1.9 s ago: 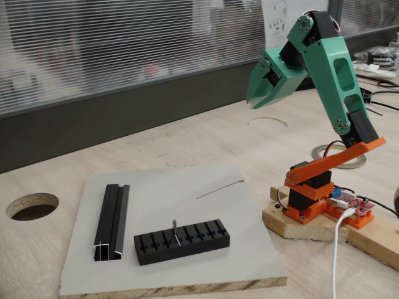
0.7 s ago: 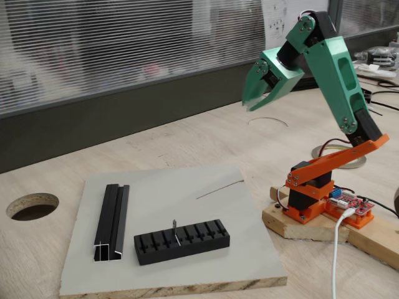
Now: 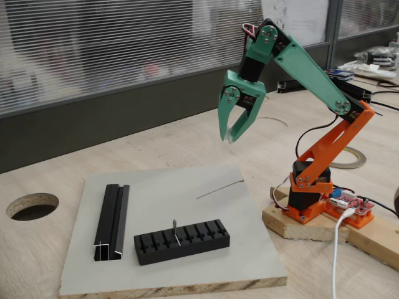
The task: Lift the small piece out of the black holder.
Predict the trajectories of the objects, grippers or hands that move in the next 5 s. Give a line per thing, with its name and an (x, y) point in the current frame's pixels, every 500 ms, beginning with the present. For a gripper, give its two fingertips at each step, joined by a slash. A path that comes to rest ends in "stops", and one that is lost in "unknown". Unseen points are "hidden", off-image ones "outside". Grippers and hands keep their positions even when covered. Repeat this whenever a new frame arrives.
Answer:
gripper: (240, 154)/(241, 153) (218, 181)/(218, 179) (214, 189)/(214, 187) (200, 189)/(200, 187) (185, 199)/(184, 196) (199, 214)/(195, 202) (190, 216)/(186, 204) (190, 224)/(188, 212) (192, 229)/(190, 216) (180, 231)/(179, 218) (184, 237)/(183, 224)

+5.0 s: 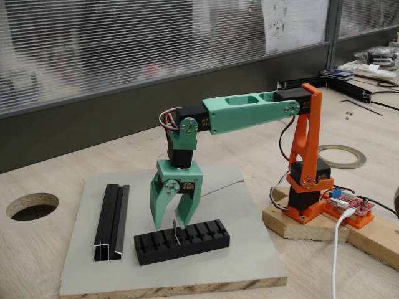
small metal bracket: (176, 233) (176, 233) (176, 233) (177, 233) (179, 222) (177, 195) (176, 168) (192, 125) stops
gripper: (184, 237)/(183, 224) (186, 240)/(184, 227) (187, 242)/(185, 228) (187, 242)/(186, 230) (186, 241)/(186, 240) (179, 224)/(179, 223) (174, 173)/(174, 172) (186, 132)/(186, 131) stops

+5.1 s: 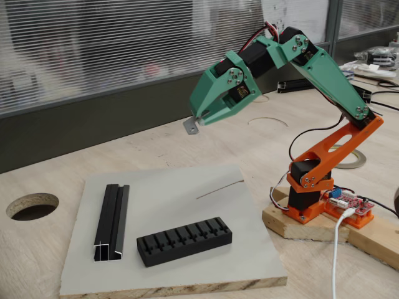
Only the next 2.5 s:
small metal bracket: (193, 123) (191, 118) (190, 112) (189, 108) (189, 106) (190, 105)
gripper: (187, 130)/(187, 129) (187, 130)/(187, 129) (186, 128)/(186, 127) (188, 114)/(188, 114) stops

